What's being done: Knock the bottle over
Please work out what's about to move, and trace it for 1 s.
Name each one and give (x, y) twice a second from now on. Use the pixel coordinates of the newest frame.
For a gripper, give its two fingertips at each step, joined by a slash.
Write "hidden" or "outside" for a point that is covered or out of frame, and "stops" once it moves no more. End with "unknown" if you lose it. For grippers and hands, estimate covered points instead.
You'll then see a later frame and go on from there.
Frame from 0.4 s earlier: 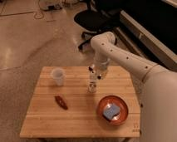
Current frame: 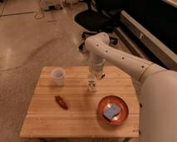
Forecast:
robot's right gripper: (100, 83)/(91, 78) (102, 83)/(94, 78) (96, 82)/(88, 78)

